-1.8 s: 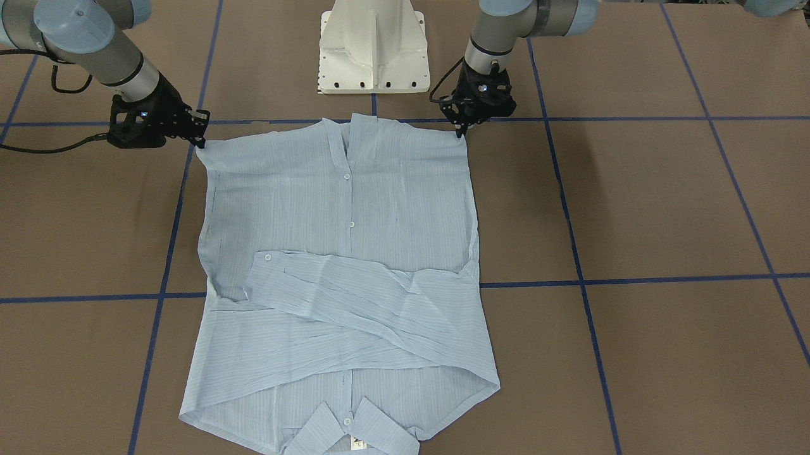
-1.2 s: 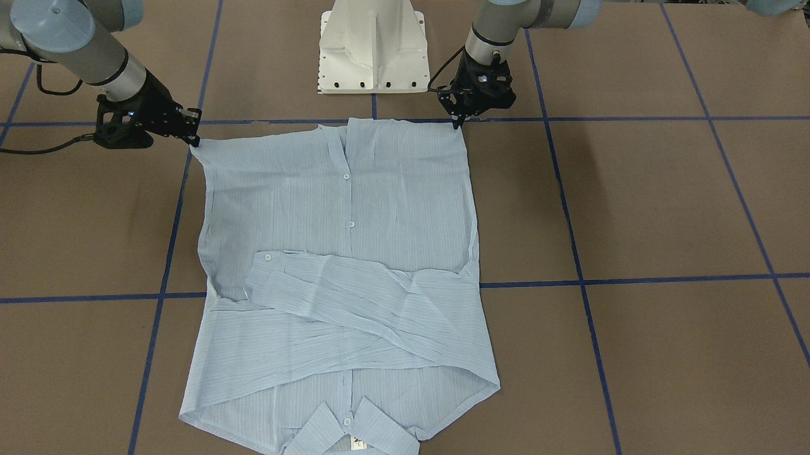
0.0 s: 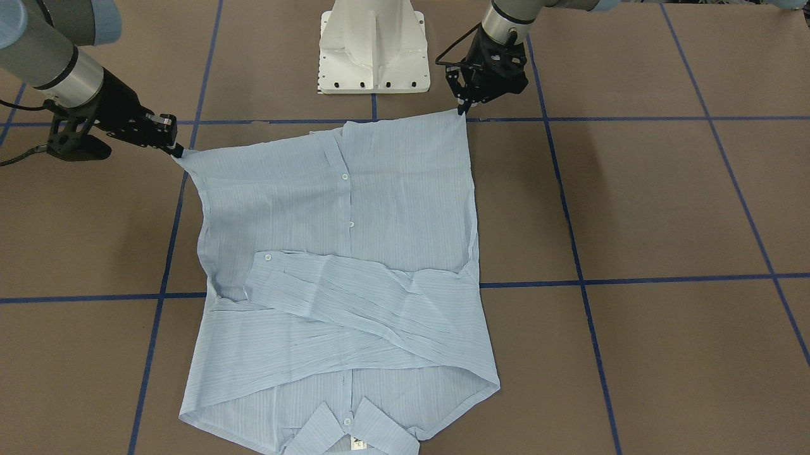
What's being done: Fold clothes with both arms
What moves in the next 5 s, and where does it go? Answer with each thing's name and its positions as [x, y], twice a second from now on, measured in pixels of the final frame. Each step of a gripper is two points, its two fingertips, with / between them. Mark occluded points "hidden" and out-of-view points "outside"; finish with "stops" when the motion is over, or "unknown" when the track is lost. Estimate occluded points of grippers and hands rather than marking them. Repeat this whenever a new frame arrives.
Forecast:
light blue shirt: [342, 286] [342, 297] [342, 316] [342, 332] [342, 338] stops
robot's left gripper: [461, 115]/[461, 115] [480, 147]/[480, 147] [487, 198]/[486, 198] [506, 256]/[505, 256] [513, 307]/[513, 307] [517, 333]/[517, 333] [518, 348]/[517, 348] [515, 351]/[515, 351] [521, 352]/[509, 351] [538, 348]/[494, 347] [535, 342]/[489, 340]
robot's right gripper: [181, 155]/[181, 155] [175, 171]/[174, 171] [165, 219]/[165, 219] [157, 278]/[157, 278] [153, 322]/[153, 322] [173, 356]/[173, 356] [176, 368]/[175, 368] [177, 371]/[177, 371] [185, 377]/[173, 374] [202, 366]/[154, 357] [217, 301]/[171, 297]

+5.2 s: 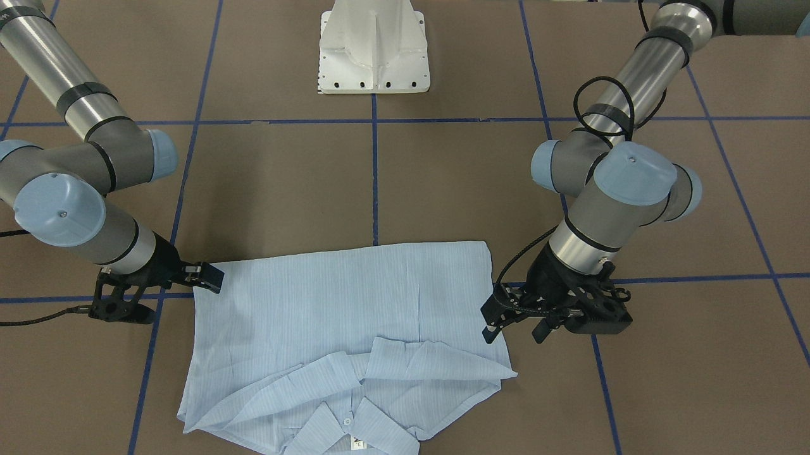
light blue shirt: [342, 341] [342, 341] [323, 327] [303, 310] [282, 288] [259, 236] [258, 209] [262, 188] stops
robot's left gripper: [533, 340]/[487, 339] [531, 338]/[485, 337] [532, 337]/[487, 337] [532, 337]/[488, 336] [537, 329]/[493, 327] [542, 321]/[499, 319] [544, 313]/[501, 310] [487, 275]/[447, 273] [421, 233]/[384, 234] [401, 218]/[366, 220] [401, 214]/[367, 216]
robot's right gripper: [218, 288]/[173, 285] [219, 281]/[182, 279] [197, 280]/[195, 280] [189, 263]/[189, 263] [159, 164]/[159, 164] [200, 69]/[200, 69] [250, 30]/[243, 32] [273, 57]/[237, 68] [252, 97]/[212, 107] [250, 108]/[210, 117] [251, 107]/[210, 116]

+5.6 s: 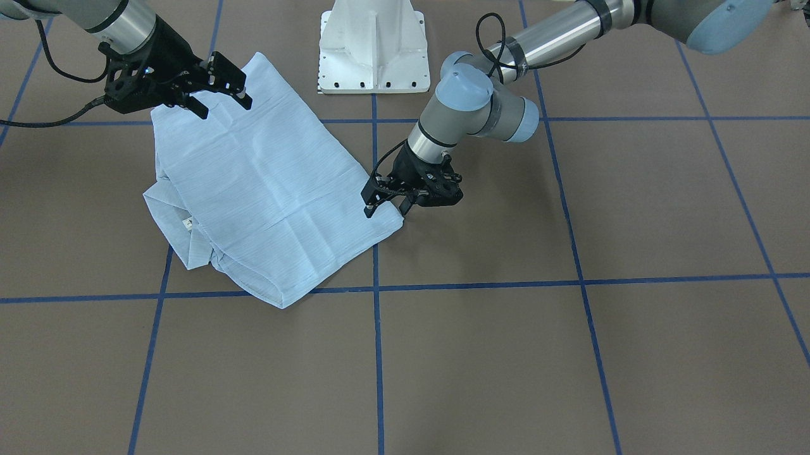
light blue shirt: [262, 186] [262, 186] [262, 186] [275, 198] [298, 219] [318, 246] [335, 275] [340, 283] stops
robot's left gripper: [399, 213]/[367, 215] [398, 213]/[368, 215] [389, 215]/[372, 216] [383, 220]/[383, 220] [412, 267]/[412, 267] [424, 345]/[424, 345] [425, 386]/[425, 386] [431, 388]/[421, 390] [457, 363]/[414, 370] [486, 272]/[445, 277] [469, 179]/[434, 185]
robot's right gripper: [250, 107]/[210, 116] [250, 108]/[209, 116] [249, 109]/[208, 117] [248, 109]/[207, 117] [247, 109]/[206, 118] [240, 116]/[199, 124] [237, 123]/[196, 129] [236, 127]/[195, 133] [235, 131]/[194, 137] [229, 145]/[188, 149] [228, 147]/[187, 150]

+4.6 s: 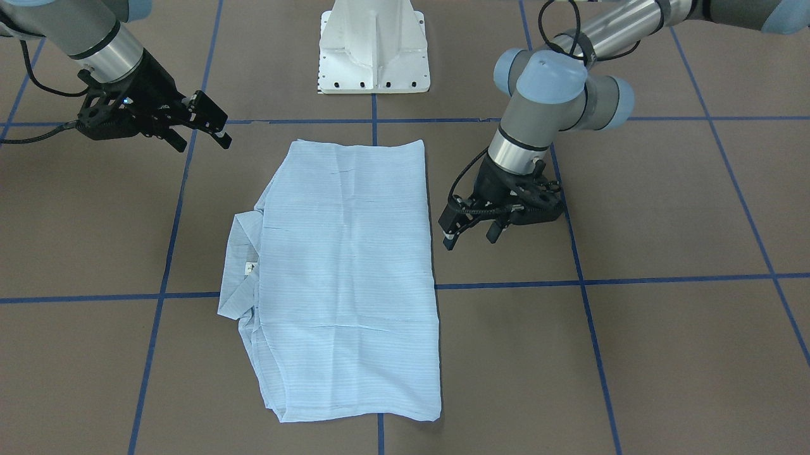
robot's left gripper: [487, 243]/[447, 248] [457, 164]/[424, 171] [434, 141]/[402, 148] [425, 145]/[397, 152] [418, 148]/[400, 153] [416, 150]/[405, 153] [419, 154]/[408, 157] [414, 155]/[413, 156] stops
robot's right gripper: [229, 146]/[187, 149] [228, 147]/[186, 150] [227, 147]/[186, 150] [227, 147]/[186, 150] [226, 147]/[185, 150] [226, 147]/[184, 150] [225, 148]/[184, 150] [225, 149]/[184, 151] [251, 151]/[210, 151] [300, 146]/[262, 139] [324, 152]/[288, 139]

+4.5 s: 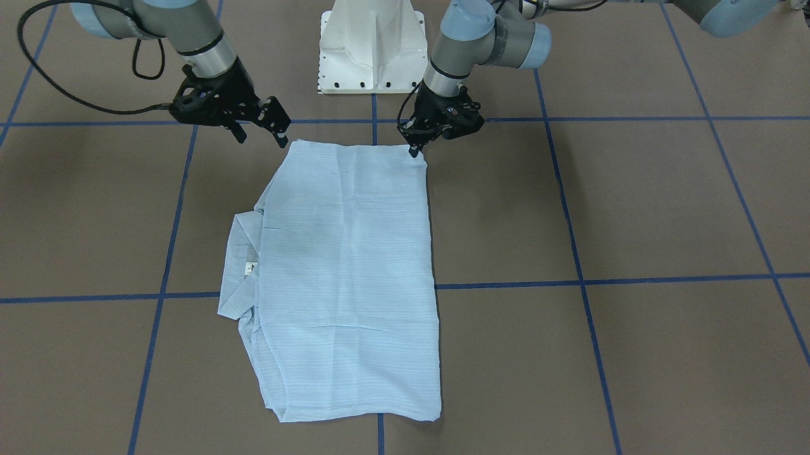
robot's right gripper: [300, 146]/[263, 139] [324, 152]/[288, 139] [321, 158]/[286, 143] [318, 162]/[283, 147] [317, 163]/[284, 148] [312, 162]/[290, 152] stops

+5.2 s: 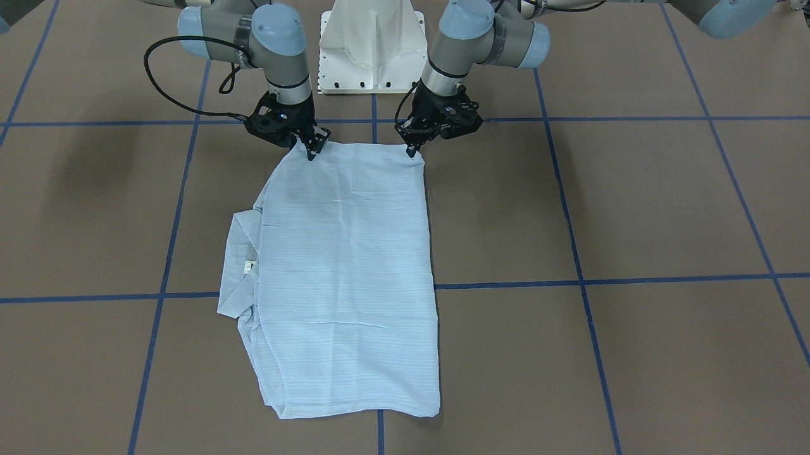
light blue shirt: [339, 281] [338, 279] [338, 278] [338, 272] [342, 235] [348, 185] [349, 193] [348, 214] [348, 227] [349, 233] [349, 239]
robot's left gripper: [410, 156]/[410, 156] [410, 156]/[410, 156] [410, 155]/[409, 155] [411, 141]/[410, 141] [412, 105]/[411, 105] [412, 50]/[411, 50] [417, 61]/[416, 61] [421, 126]/[420, 126] [430, 200]/[429, 200] [434, 236]/[434, 236] [429, 244]/[428, 244]
robot's right gripper: [311, 158]/[294, 151] [306, 156]/[301, 154] [306, 153]/[305, 153] [309, 144]/[308, 144] [317, 110]/[316, 110] [324, 64]/[323, 64] [312, 88]/[311, 88] [293, 143]/[292, 143] [297, 218]/[296, 218] [300, 258]/[299, 257] [305, 263]/[304, 263]

